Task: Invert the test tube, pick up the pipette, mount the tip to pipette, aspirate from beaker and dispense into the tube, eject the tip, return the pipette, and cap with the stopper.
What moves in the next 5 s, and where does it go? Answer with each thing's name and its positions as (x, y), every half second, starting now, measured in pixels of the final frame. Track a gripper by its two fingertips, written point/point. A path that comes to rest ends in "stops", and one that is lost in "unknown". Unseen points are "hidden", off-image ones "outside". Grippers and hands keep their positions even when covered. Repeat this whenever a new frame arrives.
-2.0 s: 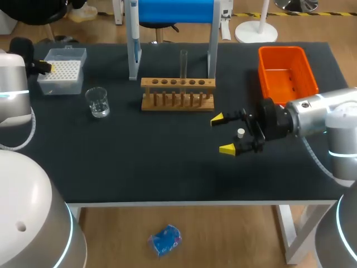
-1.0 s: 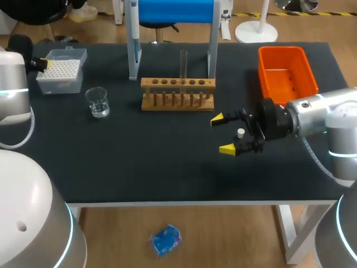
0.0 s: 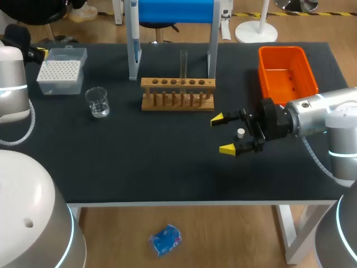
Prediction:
translucent blue pipette tip: (49, 60) (47, 57) (58, 60) (78, 76) (113, 94) (138, 100) (151, 102) (161, 103) (170, 104) (176, 108) (181, 109)
robot's left gripper: (45, 51)/(46, 52) (42, 47)/(43, 48) (57, 47)/(58, 48) (77, 64)/(78, 66) (116, 89)/(117, 90) (144, 92)/(144, 94) (147, 93)/(148, 95) (165, 96)/(166, 98) (176, 97)/(177, 99) (179, 100)/(180, 102) (186, 101)/(186, 103)
robot's right gripper: (217, 149)/(209, 125) (217, 149)/(209, 125) (217, 149)/(209, 125) (217, 149)/(209, 125) (217, 149)/(209, 125) (217, 149)/(209, 125) (217, 149)/(209, 125) (205, 140)/(197, 117) (197, 135)/(189, 113) (195, 133)/(187, 112) (188, 128)/(181, 107)

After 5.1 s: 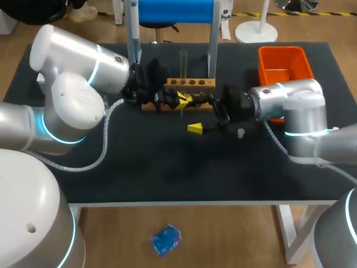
translucent blue pipette tip: (182, 109) (185, 110) (186, 111) (186, 111) (190, 115) (207, 121) (231, 128) (243, 132) stops
robot's left gripper: (187, 101)/(187, 103) (189, 103)/(190, 105) (190, 105)/(191, 106) (190, 105)/(191, 107) (174, 77)/(182, 92) (144, 73)/(159, 91) (133, 71)/(149, 87) (132, 71)/(149, 86) (123, 53)/(143, 65) (124, 37)/(148, 43) (128, 26)/(153, 31)
robot's right gripper: (186, 128)/(179, 107) (180, 120)/(175, 106) (178, 118)/(175, 110) (177, 116)/(177, 114) (179, 119)/(178, 117) (197, 124)/(197, 123) (222, 132)/(222, 131) (233, 136)/(232, 134) stops

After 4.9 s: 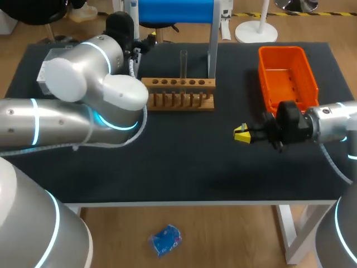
white and blue pipette: (135, 28) (135, 28) (135, 28) (135, 28) (135, 28) (135, 28) (135, 27) hidden hidden hidden (132, 21)
robot's left gripper: (128, 27)/(153, 33) (131, 24)/(156, 28) (131, 23)/(156, 28) (129, 18)/(143, 20) (129, 14)/(140, 16) (128, 13)/(139, 14) (128, 12)/(139, 13) (130, 14)/(137, 15) (131, 12)/(139, 13) (131, 5)/(139, 6) (132, 4)/(140, 5)

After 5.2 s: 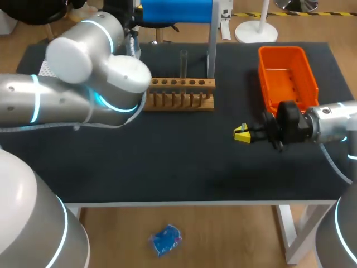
translucent blue pipette tip: (243, 132) (243, 132) (243, 132) (243, 132) (243, 132) (243, 132) (243, 132) (243, 132) (243, 132) (233, 131) (222, 130)
white and blue pipette: (132, 21) (147, 30) (162, 39) (177, 48) (190, 54) (196, 57) stops
robot's left gripper: (132, 5)/(139, 6) (139, 10)/(146, 13) (162, 28)/(167, 32) (180, 38)/(182, 44) (195, 46)/(198, 51) (198, 48)/(201, 53) stops
robot's right gripper: (233, 136)/(232, 134) (233, 136)/(232, 134) (233, 136)/(232, 134) (233, 136)/(232, 134) (233, 136)/(232, 134) (233, 136)/(232, 134) (233, 136)/(232, 134) (233, 136)/(232, 134) (233, 136)/(232, 134) (232, 136)/(232, 134) (215, 135)/(214, 134)

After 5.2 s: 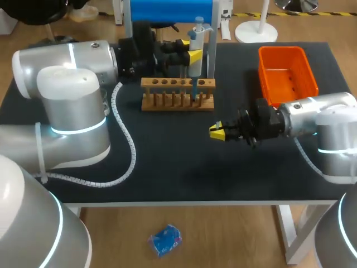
translucent blue pipette tip: (217, 130) (208, 126) (200, 122) (197, 119) (195, 116) (192, 112) (191, 109) stops
robot's right gripper: (208, 134)/(208, 132) (199, 131)/(198, 130) (190, 124)/(190, 123) (189, 124)/(189, 122) (183, 119)/(183, 118) (182, 115)/(182, 113) (182, 111)/(182, 110) stops

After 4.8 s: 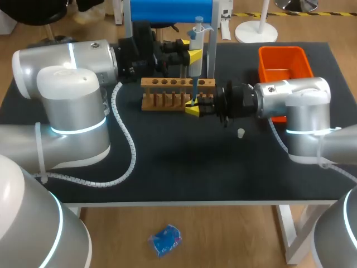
robot's right gripper: (183, 109)/(183, 108) (183, 110)/(183, 108) (184, 110)/(184, 108) (184, 110)/(184, 108) (183, 108)/(183, 107) (183, 107)/(183, 105) (183, 106)/(183, 104) (183, 105)/(183, 103) (183, 104)/(183, 102) stops

